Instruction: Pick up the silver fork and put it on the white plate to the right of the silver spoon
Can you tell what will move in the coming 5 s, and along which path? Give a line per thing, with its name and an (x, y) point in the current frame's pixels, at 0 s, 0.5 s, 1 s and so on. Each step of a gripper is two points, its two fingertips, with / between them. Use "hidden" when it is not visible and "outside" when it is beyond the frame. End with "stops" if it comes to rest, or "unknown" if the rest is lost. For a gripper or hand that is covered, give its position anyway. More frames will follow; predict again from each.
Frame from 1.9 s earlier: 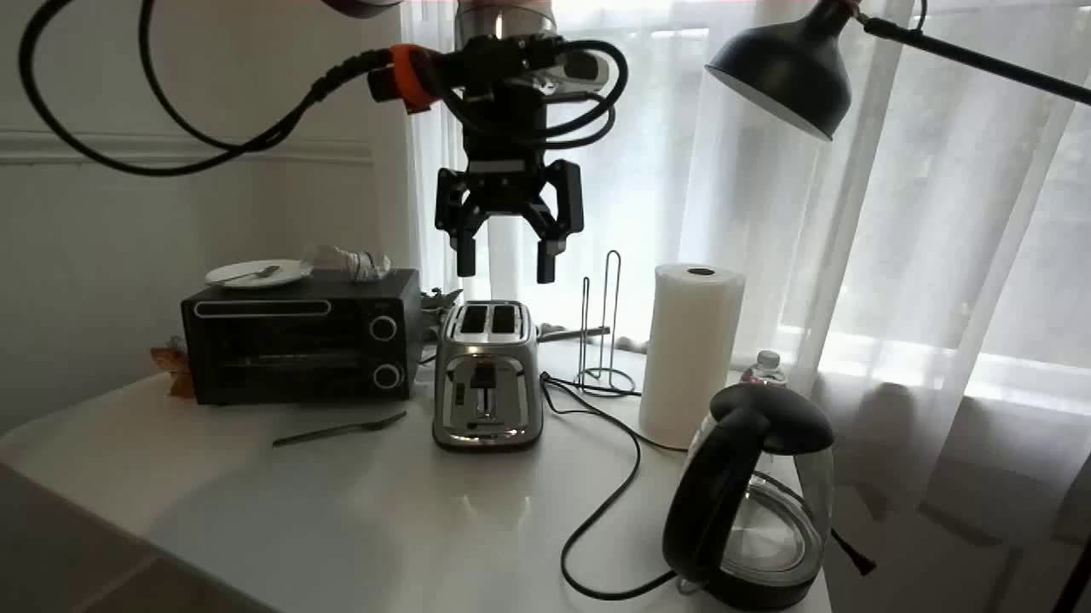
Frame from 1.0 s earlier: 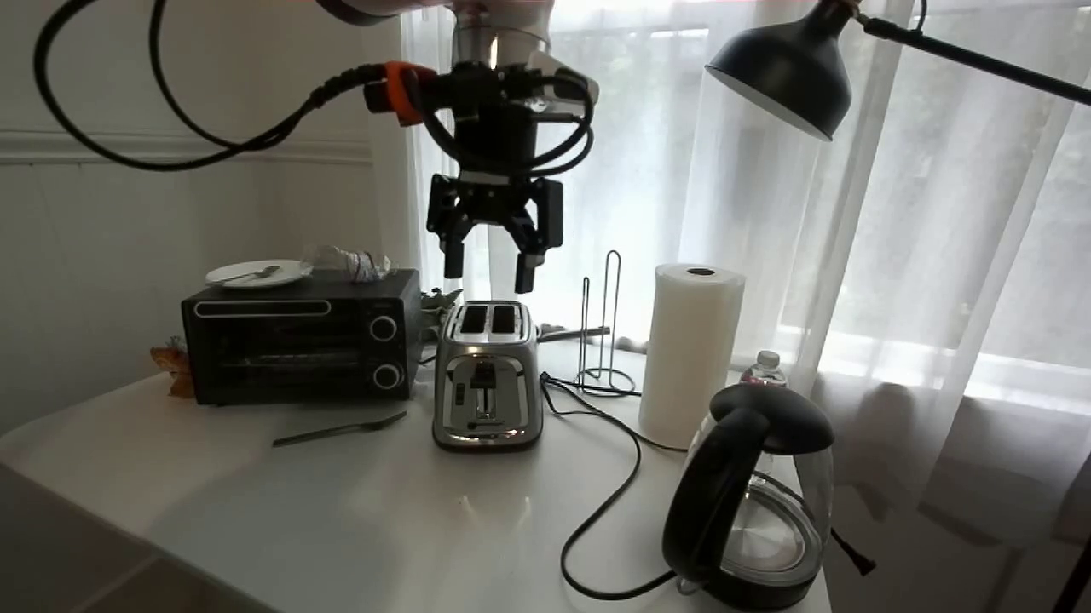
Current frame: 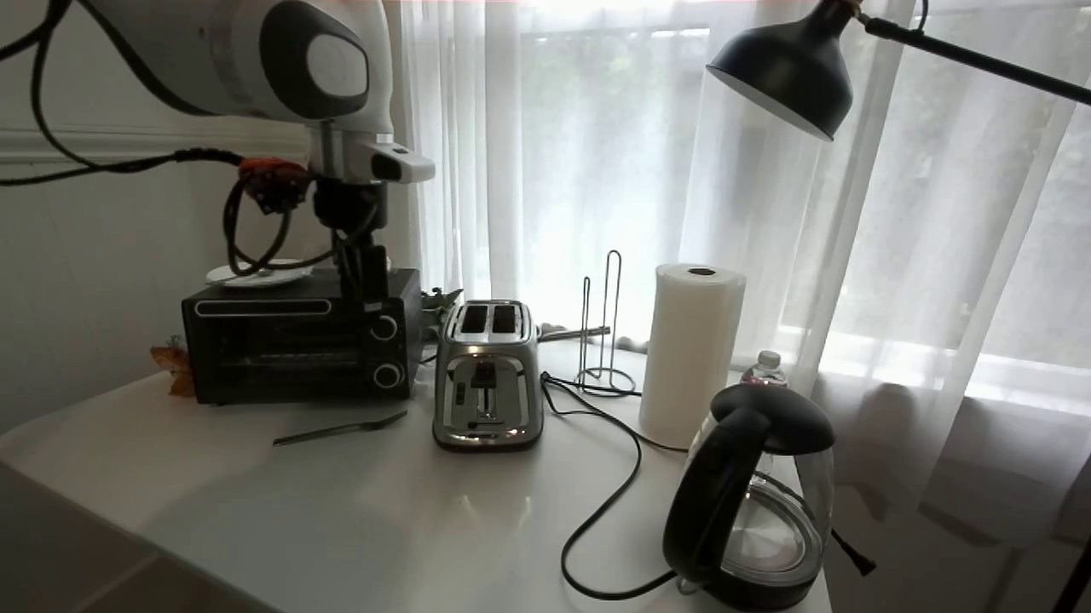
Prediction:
gripper: (370, 328)/(352, 303) (332, 348)/(313, 325) (331, 355)/(313, 332) (321, 386)/(309, 360) (323, 406)/(314, 377) (337, 426)/(332, 396) (337, 429)/(333, 400) (344, 434)/(340, 408) (346, 438)/(343, 415) (345, 444)/(343, 423) (345, 440)/(344, 428)

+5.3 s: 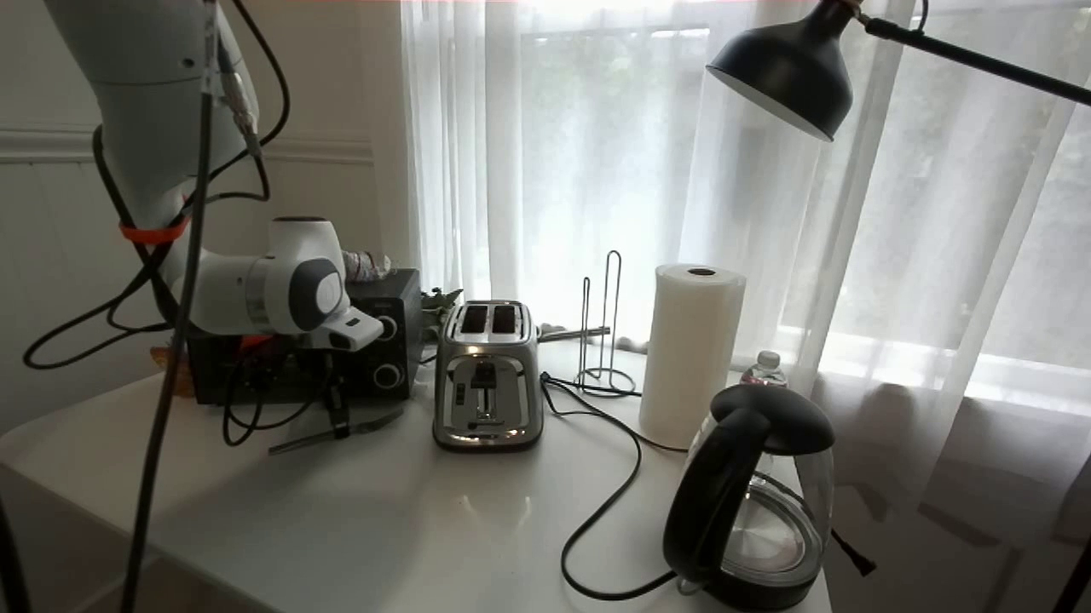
silver fork: (338, 433) (303, 391) (269, 350) (239, 297) (253, 268) (256, 270) (250, 269) (243, 267) (239, 266) (252, 269) (259, 272)
gripper: (342, 434)/(342, 430) (336, 424)/(335, 422) (280, 369)/(279, 367) (246, 298)/(243, 297) (259, 264)/(254, 264) (259, 273)/(253, 272) (261, 272)/(256, 272) (256, 270)/(251, 270) (250, 266)/(244, 266) (261, 270)/(256, 269) (265, 271)/(260, 271)

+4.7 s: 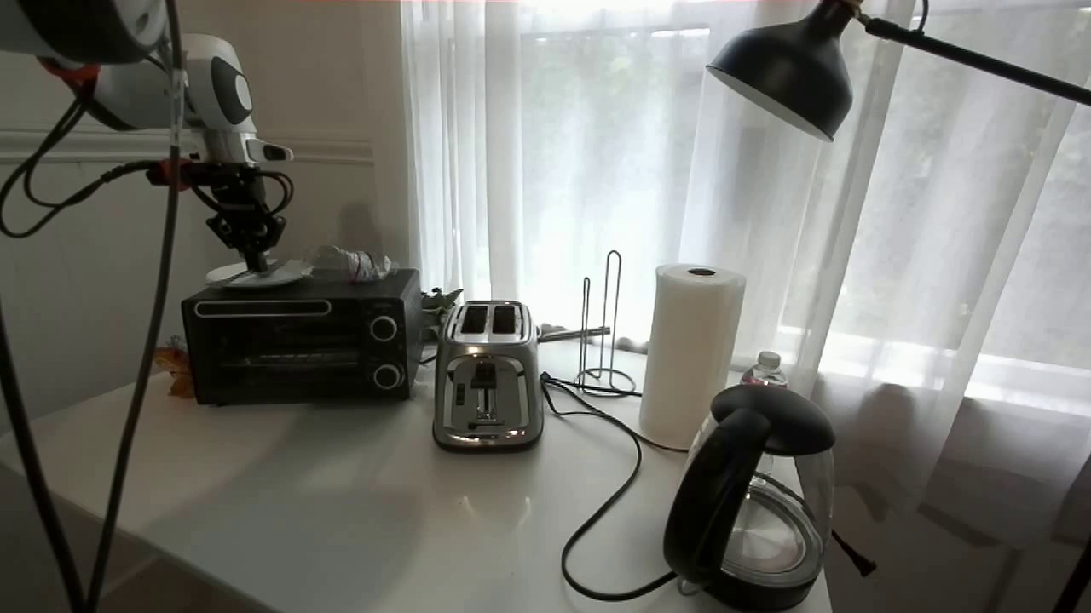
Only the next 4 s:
gripper: (264, 270)/(259, 270) (267, 273)/(262, 273) (273, 276)/(268, 276) (276, 276)/(266, 276) (280, 266)/(254, 267) (267, 231)/(223, 233) (205, 194)/(152, 200) (179, 158)/(121, 162) (163, 153)/(94, 153)

